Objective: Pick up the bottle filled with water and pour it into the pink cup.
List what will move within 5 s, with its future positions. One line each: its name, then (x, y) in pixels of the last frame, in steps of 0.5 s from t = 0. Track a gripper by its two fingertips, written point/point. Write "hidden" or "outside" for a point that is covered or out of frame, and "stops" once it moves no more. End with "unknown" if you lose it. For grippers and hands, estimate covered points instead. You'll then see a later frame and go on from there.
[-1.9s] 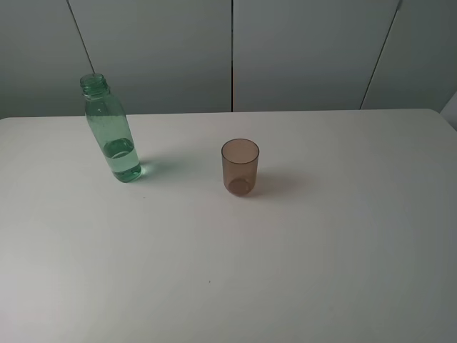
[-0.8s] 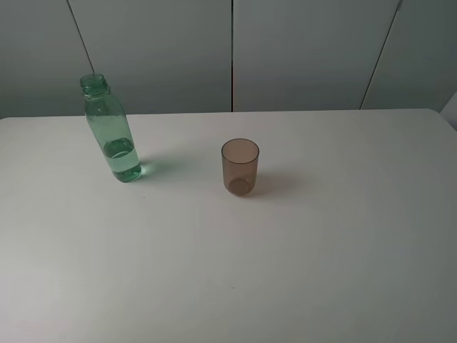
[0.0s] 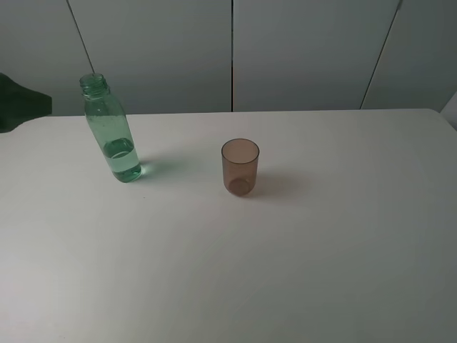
green transparent bottle: (111, 129) (111, 129) (111, 129) (111, 129) (111, 129) (111, 129) (111, 128) (114, 124) (115, 123) (115, 122) (117, 120)
black robot gripper: (51, 106)/(50, 102) (55, 134)/(39, 130) (89, 164)/(44, 143) (91, 168)/(46, 149) (93, 171)/(47, 154) (98, 169)/(53, 153) (108, 163)/(64, 147) (124, 154)/(81, 140) (133, 151)/(91, 137) (142, 147)/(102, 134) (148, 144)/(108, 131)

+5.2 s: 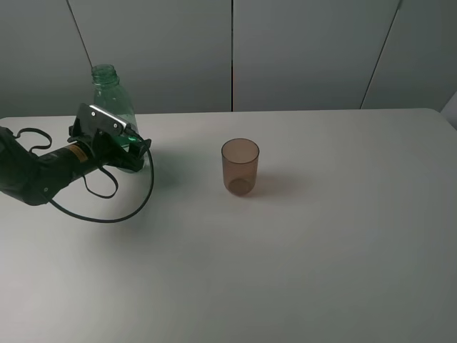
green transparent bottle: (119, 119) (127, 119) (127, 108) (147, 57) (175, 43) (195, 65) (216, 86) (223, 97) (225, 104) stops
black robot gripper: (151, 142)/(111, 130) (151, 144)/(118, 131) (154, 134)/(120, 121) (171, 92)/(147, 69) (196, 75)/(175, 46) (210, 89)/(196, 59) (224, 104)/(217, 72) (227, 110)/(227, 78) (227, 113)/(234, 81) (227, 112)/(237, 82) (226, 109)/(238, 79)

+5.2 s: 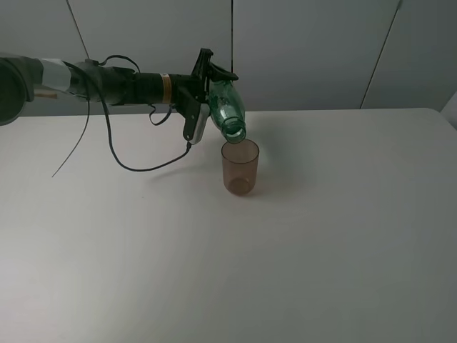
green transparent bottle: (226, 105) (228, 104) (228, 101) (230, 100) (232, 99) (232, 93) (232, 87) (234, 82) (235, 81) (236, 76) (236, 84)
black robot gripper: (226, 107)/(239, 78) (227, 104)/(241, 75) (227, 100)/(241, 72) (229, 97)/(244, 70) (230, 95)/(246, 69) (230, 88)/(246, 62) (232, 82)/(248, 56) (235, 76)/(250, 51) (238, 74)/(253, 51) (240, 69)/(256, 46) (237, 80)/(251, 52)

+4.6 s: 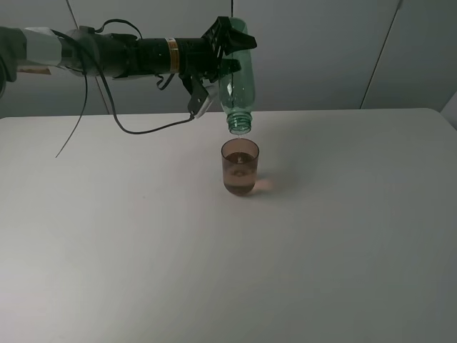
green transparent bottle: (236, 74) (236, 86) (224, 45) (169, 57) (114, 81) (74, 101) (80, 109) (88, 118) stops
black robot gripper: (241, 66)/(257, 44) (236, 83)/(250, 54) (228, 72)/(221, 37) (190, 85)/(166, 67) (146, 110)/(113, 100) (109, 130)/(76, 120) (114, 135)/(83, 127) (121, 140)/(90, 133) (126, 144)/(91, 135) (124, 150)/(85, 140) (114, 162)/(74, 150)

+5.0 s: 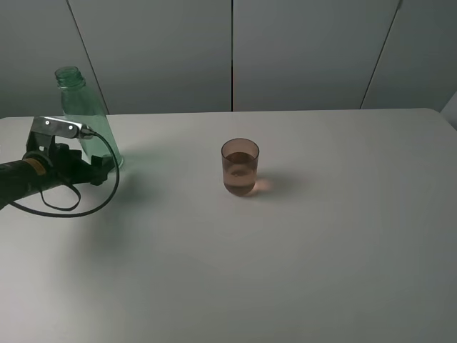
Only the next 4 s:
black robot gripper: (114, 162)/(74, 150) (91, 153)/(45, 140) (28, 111)/(9, 96) (8, 111)/(4, 107) outside outside outside outside outside

